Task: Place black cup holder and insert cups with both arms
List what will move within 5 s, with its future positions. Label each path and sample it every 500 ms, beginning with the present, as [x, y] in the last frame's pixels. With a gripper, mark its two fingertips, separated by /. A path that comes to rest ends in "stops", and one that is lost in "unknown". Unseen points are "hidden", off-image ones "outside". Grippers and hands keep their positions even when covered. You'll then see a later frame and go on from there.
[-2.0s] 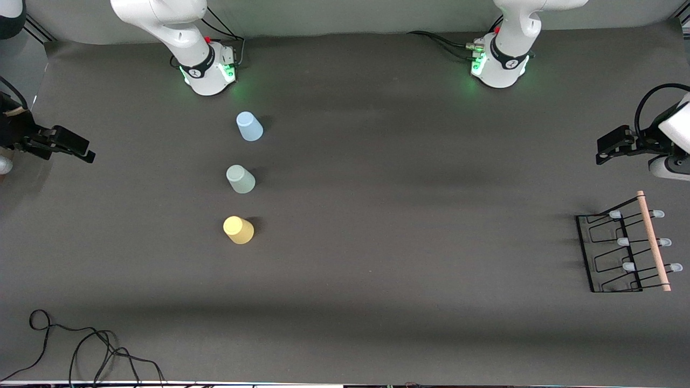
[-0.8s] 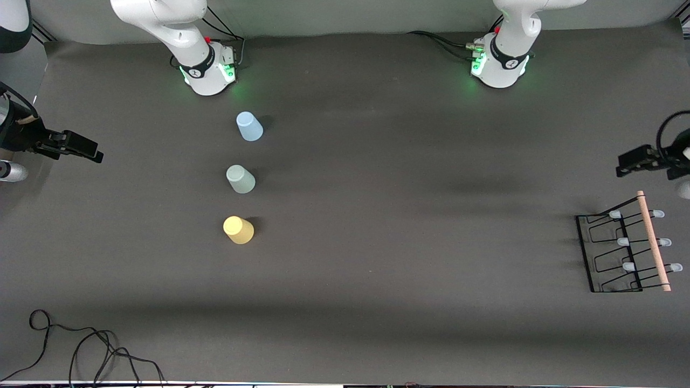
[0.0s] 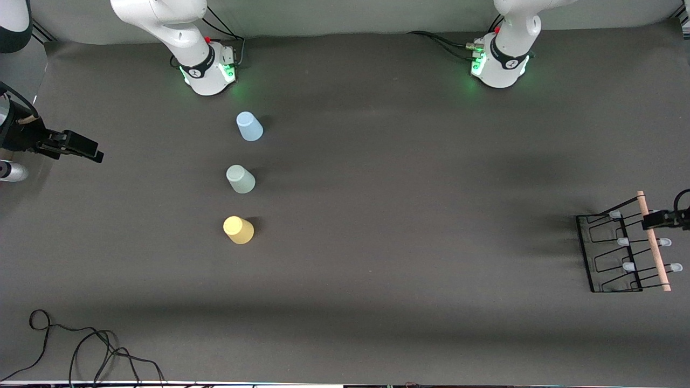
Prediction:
black wire cup holder with wooden handle: [627, 246] [627, 246] [627, 246] [617, 239] [567, 219] [475, 195] [434, 189] [394, 183] [353, 177] stops
robot's left gripper: [646, 226]/[683, 226] [640, 232]/[669, 232] [637, 235]/[659, 235] [637, 233]/[643, 234] [594, 207]/[601, 208] [484, 183]/[491, 183] [394, 160]/[400, 161] [347, 159]/[353, 159] [345, 159]/[352, 159] [343, 167]/[373, 165] [456, 165]/[497, 162]
robot's right gripper: [61, 155]/[100, 159] [62, 155]/[100, 158] [62, 155]/[100, 158] [62, 155]/[100, 158] [61, 155]/[100, 158] [61, 155]/[100, 158] [61, 155]/[99, 158] [60, 155]/[99, 158] [60, 155]/[99, 158] [76, 154]/[114, 157] [131, 160]/[165, 159]

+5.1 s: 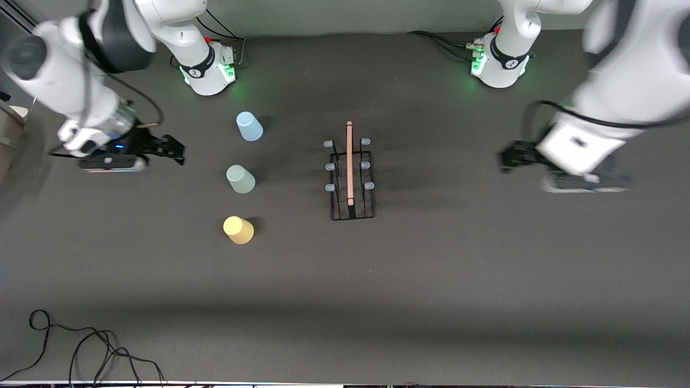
pale green cup: [240, 179] [240, 179] [240, 179] [240, 179] [240, 179] [241, 181] [265, 165] [288, 148] [308, 138] [321, 143] [325, 146]
robot's left gripper: [504, 170]/[547, 168] [593, 167]/[637, 170] [608, 148]/[658, 151] [612, 149]/[660, 151] [610, 149]/[658, 151] [608, 150]/[657, 153] [606, 154]/[653, 157] [605, 155]/[652, 158] stops
robot's right gripper: [149, 163]/[182, 162] [202, 169]/[230, 169] [213, 180]/[240, 181] [217, 179]/[243, 181] [224, 176]/[250, 178] [229, 179]/[247, 180] [227, 164]/[245, 167] [267, 137]/[286, 141] [298, 130]/[316, 136] [308, 136]/[326, 143] [312, 138]/[331, 146]

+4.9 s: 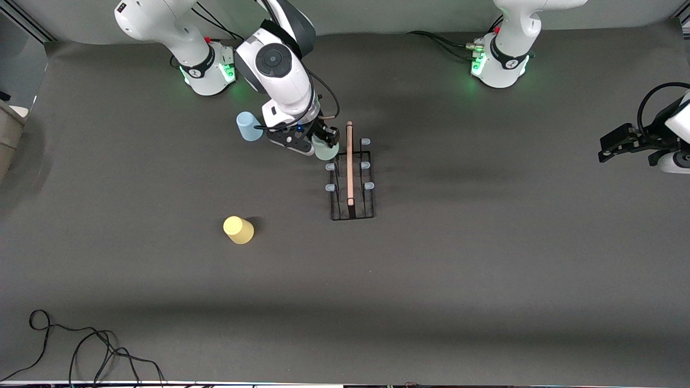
robot's left gripper: [602, 158]/[649, 161] [601, 160]/[647, 163] [599, 160]/[645, 163] [599, 159]/[646, 163] [599, 160]/[646, 163] [599, 160]/[645, 163] [597, 164]/[644, 167] [591, 166]/[637, 169] stops
robot's right gripper: [313, 138]/[331, 145] [308, 138]/[335, 148] [273, 171]/[300, 180] [225, 209]/[253, 215] [226, 228]/[254, 233] [217, 232]/[245, 236] [215, 232]/[243, 236] [214, 228]/[242, 232] [218, 226]/[246, 230] [227, 228]/[250, 231] [232, 225]/[251, 228]

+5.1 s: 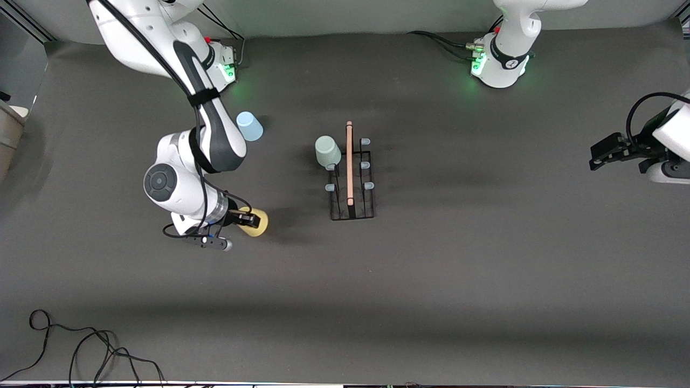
yellow cup: [252, 222] [302, 203] [314, 193] [319, 186] [322, 187] [327, 189] [333, 190] [337, 192] stops
robot's right gripper: [238, 221]/[256, 224] [286, 200]/[305, 207] [303, 190]/[321, 198] [304, 182]/[323, 191] [308, 183]/[327, 191] [312, 185]/[331, 194] [319, 185]/[339, 194] [313, 184]/[341, 197] [253, 174]/[285, 185] [136, 158]/[172, 162] [76, 149]/[114, 154]

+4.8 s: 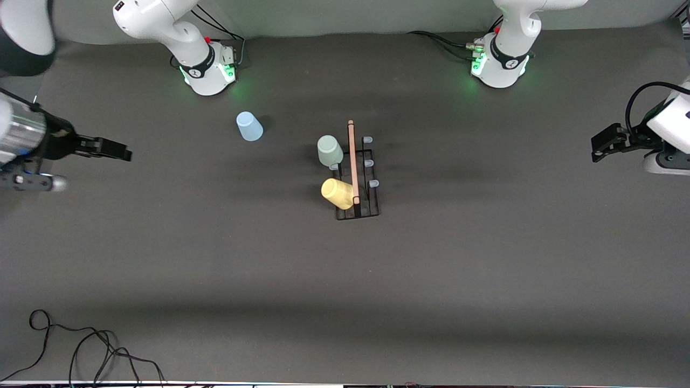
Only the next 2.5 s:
robot's right gripper: [91, 152]/[128, 156] [73, 151]/[112, 155] [73, 151]/[112, 155] [73, 152]/[112, 156] [71, 153]/[109, 156] [63, 153]/[102, 156]

